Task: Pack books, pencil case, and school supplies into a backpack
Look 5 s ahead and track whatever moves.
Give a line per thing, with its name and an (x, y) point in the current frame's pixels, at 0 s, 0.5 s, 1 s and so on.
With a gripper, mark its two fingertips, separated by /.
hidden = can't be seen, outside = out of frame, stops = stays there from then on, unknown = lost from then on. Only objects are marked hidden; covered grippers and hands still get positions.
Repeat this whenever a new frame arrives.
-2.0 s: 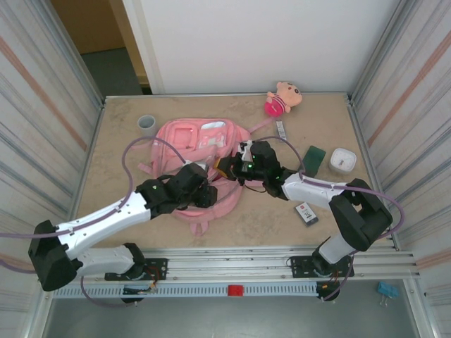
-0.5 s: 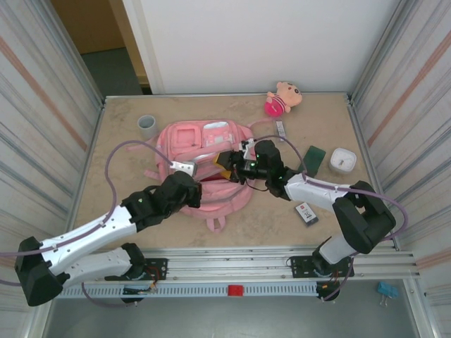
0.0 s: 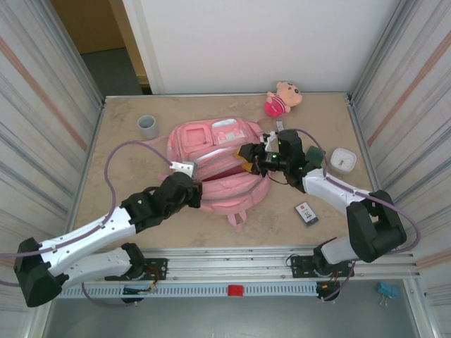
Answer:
pink backpack: (218, 165) (220, 166) (224, 168) (228, 174) (226, 171) (227, 172) (228, 173) (226, 172) (209, 162) (205, 156) (205, 156)
robot's left gripper: (200, 185)/(200, 185) (203, 184)/(203, 185) (184, 172)/(184, 172) (186, 165)/(187, 165) (192, 175)/(192, 175) (184, 166)/(185, 166) (185, 158)/(185, 158) (164, 150)/(178, 148) (154, 163)/(170, 157) (159, 166)/(174, 159) (175, 166)/(188, 159)
robot's right gripper: (234, 153)/(238, 160) (221, 162)/(222, 164) (228, 150)/(229, 151) (234, 143)/(235, 144) (223, 152)/(228, 159) (228, 144)/(229, 145) (229, 143)/(230, 144) (221, 142)/(222, 143) (201, 144)/(203, 146) (201, 157)/(209, 164) (213, 169)/(223, 178)

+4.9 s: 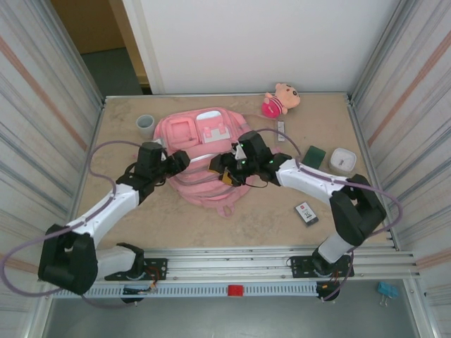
pink backpack: (205, 156) (206, 156) (206, 156) (206, 156) (206, 156) (206, 156) (206, 155) (213, 164) (218, 170) stops
dark green pencil case: (309, 168) (309, 168) (308, 166) (308, 165) (307, 165) (296, 155) (292, 155) (296, 154) (268, 175) (241, 178) (222, 178)
robot's left gripper: (173, 163)/(186, 156) (173, 171)/(187, 165) (167, 165)/(182, 158) (166, 166)/(181, 160) (172, 161)/(188, 162) (198, 160)/(211, 178) (204, 165)/(210, 176) (214, 161)/(214, 162) (219, 148)/(220, 149) (220, 147)/(221, 147) (218, 144)/(219, 145)
robot's right gripper: (209, 169)/(219, 177) (267, 160)/(280, 170) (298, 170)/(317, 180) (296, 166)/(315, 173) (297, 167)/(312, 172) (286, 157)/(299, 163) (282, 158)/(294, 164) (286, 155)/(297, 163) (261, 177)/(271, 184) (232, 183)/(242, 191) (225, 183)/(242, 188)

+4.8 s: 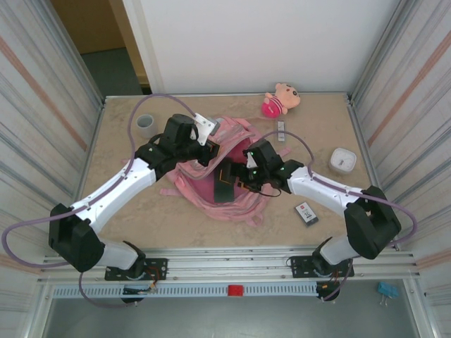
pink backpack: (219, 169) (219, 169) (219, 169) (219, 169) (218, 168) (216, 166) (214, 164) (214, 164) (209, 164) stops
dark green pencil case: (224, 179) (219, 177) (213, 175) (211, 173) (207, 171) (200, 169) (194, 168) (192, 168) (188, 168) stops
small black and white box: (307, 214) (307, 214) (307, 214) (307, 214) (307, 214) (307, 214) (307, 214) (307, 214) (307, 214) (306, 213) (302, 201)
robot's left gripper: (219, 145)/(220, 146) (217, 143)/(219, 144) (217, 143)/(219, 143) (215, 141)/(216, 141) (215, 140)/(216, 141) (212, 139)/(213, 139) (205, 139)/(206, 140) (203, 145)/(204, 146) (199, 150)/(201, 150) stops
robot's right gripper: (222, 177)/(237, 184) (219, 193)/(235, 194) (208, 185)/(219, 182) (212, 176)/(222, 176) (208, 167)/(215, 169) (197, 163)/(201, 163) (217, 162)/(226, 164) (275, 160)/(290, 165) (291, 176)/(307, 182) (287, 199)/(302, 207) (282, 190)/(296, 199)

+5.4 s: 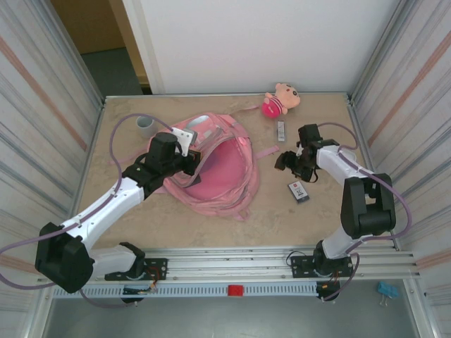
small black and white box: (298, 192) (296, 192) (294, 193) (284, 190) (261, 180) (239, 171) (217, 167) (208, 170) hidden hidden hidden
robot's left gripper: (198, 152)/(199, 153) (198, 153)/(200, 153) (199, 153)/(200, 153) (199, 153)/(200, 153) (198, 152)/(200, 153) (199, 149)/(200, 149) (199, 148)/(200, 149) (199, 149)/(200, 149) (203, 160)/(213, 163) (168, 163)/(182, 161) (166, 168)/(178, 164)
robot's right gripper: (279, 167)/(295, 175) (289, 186)/(305, 195) (285, 191)/(304, 196) (284, 195)/(301, 199) (287, 189)/(300, 191) (238, 172)/(249, 175) (210, 164)/(223, 169) (223, 162)/(234, 169) (223, 159)/(229, 167) (223, 165)/(225, 168) (234, 166)/(235, 168)

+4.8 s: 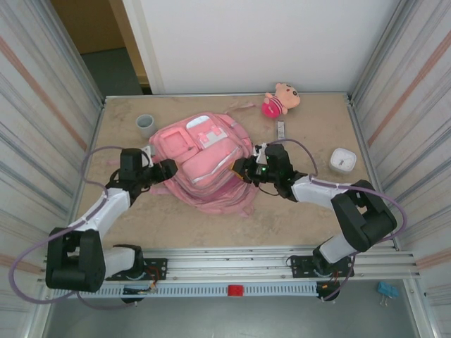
robot's left gripper: (163, 169)/(176, 165) (168, 170)/(180, 166) (176, 175)/(182, 173) (178, 177)/(181, 176) (180, 180)/(181, 180) (179, 181)/(181, 181) (180, 182)/(180, 182) (195, 189)/(195, 189) (221, 199)/(222, 200) (229, 191)/(235, 202) (212, 187)/(216, 204)
robot's right gripper: (230, 166)/(232, 169) (238, 167)/(240, 169) (243, 165)/(244, 167) (242, 165)/(244, 166) (239, 159)/(243, 165) (230, 170)/(231, 172) (230, 169)/(231, 171) (231, 168)/(232, 170) (233, 163)/(233, 164) stops

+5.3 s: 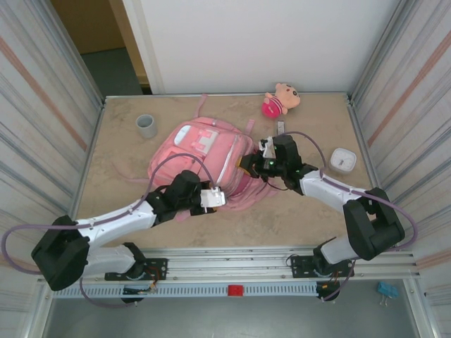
robot's left gripper: (215, 187)/(217, 202) (218, 190)/(219, 202) (213, 191)/(215, 203) (219, 190)/(220, 202) (221, 191)/(221, 192) (218, 192)/(218, 193) (216, 192)/(217, 193) (216, 189)/(216, 190) (216, 187)/(217, 188) (216, 185)/(217, 186) (211, 186)/(214, 196)
robot's right gripper: (236, 164)/(237, 165) (239, 161)/(240, 163) (239, 161)/(240, 163) (239, 160)/(240, 161) (244, 158)/(247, 164) (249, 178)/(258, 178) (229, 192)/(239, 188) (227, 192)/(235, 189) (224, 190)/(230, 187) (238, 180)/(239, 180) (245, 182)/(246, 182)

